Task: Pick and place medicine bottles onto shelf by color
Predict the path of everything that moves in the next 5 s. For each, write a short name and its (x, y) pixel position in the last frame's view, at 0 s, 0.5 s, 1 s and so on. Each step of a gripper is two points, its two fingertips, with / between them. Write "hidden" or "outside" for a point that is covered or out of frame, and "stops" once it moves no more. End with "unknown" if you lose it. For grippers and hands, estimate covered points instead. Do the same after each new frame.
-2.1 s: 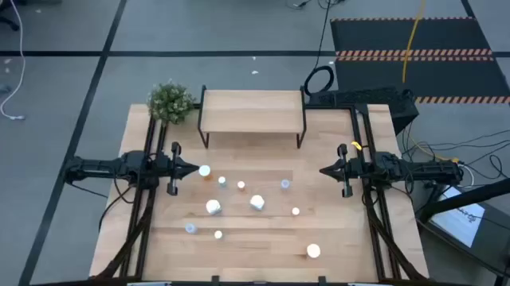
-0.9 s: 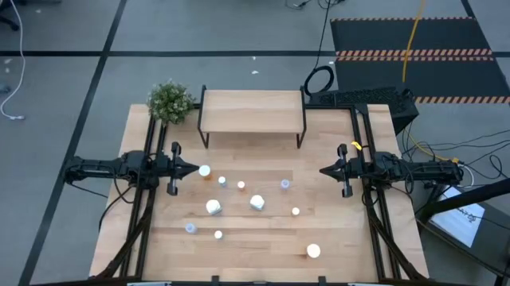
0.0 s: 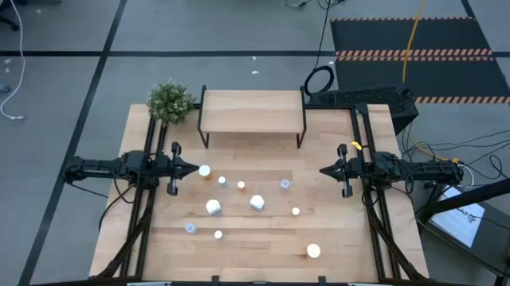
robot's left gripper: (200, 168)/(199, 169) (200, 168)/(199, 169) (200, 168)/(199, 169) (200, 168)/(200, 169) (200, 168)/(200, 169) (200, 168)/(200, 169) (199, 167)/(199, 168) (187, 156)/(187, 157) (187, 145)/(186, 146) (197, 142)/(197, 142) (209, 155)/(209, 155)
robot's right gripper: (318, 173)/(318, 173) (318, 173)/(318, 173) (318, 173)/(318, 173) (327, 164)/(327, 164) (336, 151)/(336, 151) (329, 149)/(329, 149) (326, 150)/(326, 150) stops

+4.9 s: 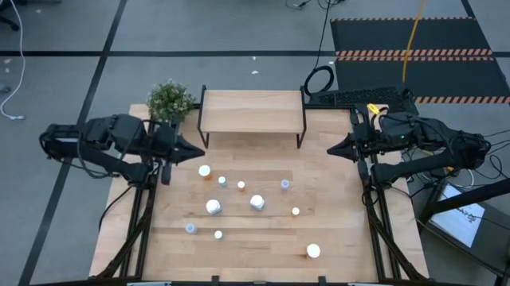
robot's left gripper: (207, 153)/(207, 154) (223, 170)/(223, 171) (224, 172)/(224, 173) (224, 173)/(224, 173) (232, 177)/(232, 177) (233, 177)/(233, 178) stops
robot's right gripper: (327, 152)/(327, 152) (324, 159)/(324, 159) (327, 195)/(327, 195) (331, 223)/(331, 221) (321, 239)/(319, 231) (318, 250)/(316, 236) (314, 256)/(312, 240) (312, 258)/(310, 243) (310, 263)/(306, 246) (313, 265)/(306, 241) (314, 262)/(309, 239)

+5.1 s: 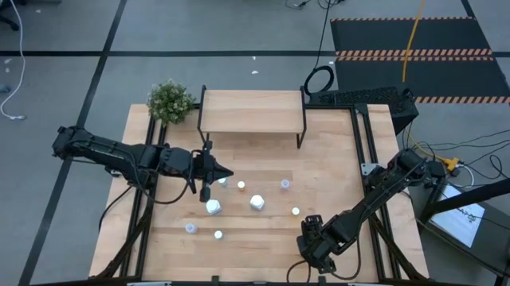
large orange pill bottle with white cap: hidden hidden hidden hidden hidden hidden hidden (300, 213) (284, 176) (286, 153) (287, 130)
robot's left gripper: (234, 173)/(234, 174) (234, 173)/(234, 174) (234, 173)/(234, 174) (234, 173)/(234, 174) (234, 173)/(234, 174) (234, 173)/(234, 174) (234, 173)/(234, 174) (233, 173)/(233, 174) (234, 173)/(233, 174) (235, 158)/(235, 159) (235, 148)/(235, 149)
robot's right gripper: (315, 261)/(309, 239) (313, 259)/(308, 237) (313, 258)/(309, 236) (312, 255)/(309, 239) (312, 254)/(310, 241) (312, 254)/(310, 241) (309, 246)/(308, 233) (302, 220)/(301, 207) (287, 181)/(287, 168) (284, 152)/(284, 139) (289, 125)/(290, 112)

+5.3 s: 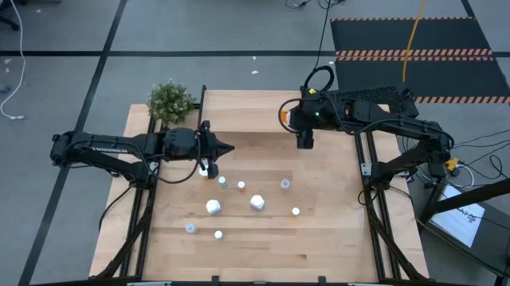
large orange pill bottle with white cap: (288, 117) (288, 113) (294, 91) (289, 74) (295, 86) (290, 87) (285, 88) (280, 90) hidden hidden hidden
robot's right gripper: (288, 125)/(290, 111) (288, 125)/(291, 112) (294, 98)/(299, 85) (288, 79)/(293, 67) (294, 90)/(299, 81) (291, 93)/(297, 85) (283, 84)/(289, 77) (278, 92)/(284, 84) (280, 100)/(285, 92) (287, 103)/(292, 94) (292, 113)/(297, 104)

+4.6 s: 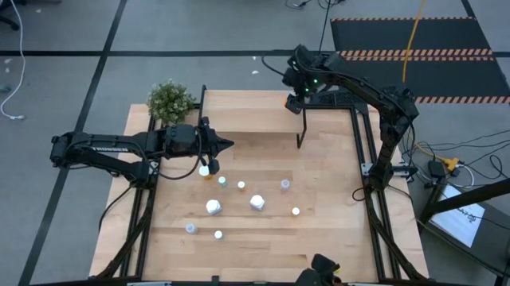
robot's right gripper: (288, 104)/(293, 95) (291, 115)/(296, 106) (287, 114)/(291, 104) (290, 103)/(294, 93) (289, 103)/(293, 94) (290, 102)/(293, 93) (289, 102)/(292, 93) (288, 102)/(291, 93) (285, 101)/(289, 89) (284, 93)/(289, 81) (296, 97)/(300, 86)

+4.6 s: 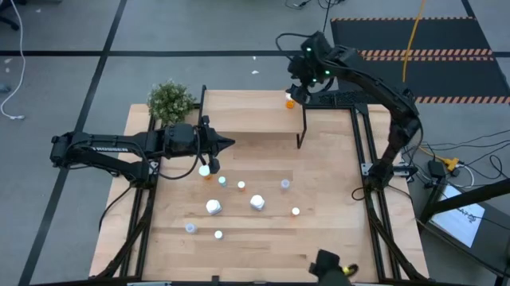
robot's left gripper: (235, 141)/(235, 142) (235, 141)/(235, 142) (235, 141)/(235, 142) (235, 141)/(235, 142) (235, 141)/(235, 142) (236, 140)/(236, 141) (236, 140)/(236, 141) (235, 140)/(236, 141) (234, 144)/(234, 145) (232, 149)/(232, 151) (225, 165)/(228, 176)
robot's right gripper: (286, 92)/(291, 79) (299, 101)/(303, 91) (299, 111)/(301, 106) (298, 103)/(299, 101) (297, 101)/(297, 100) (294, 99)/(295, 99) (300, 99)/(300, 98) (306, 135)/(306, 134) (308, 155)/(308, 154) stops

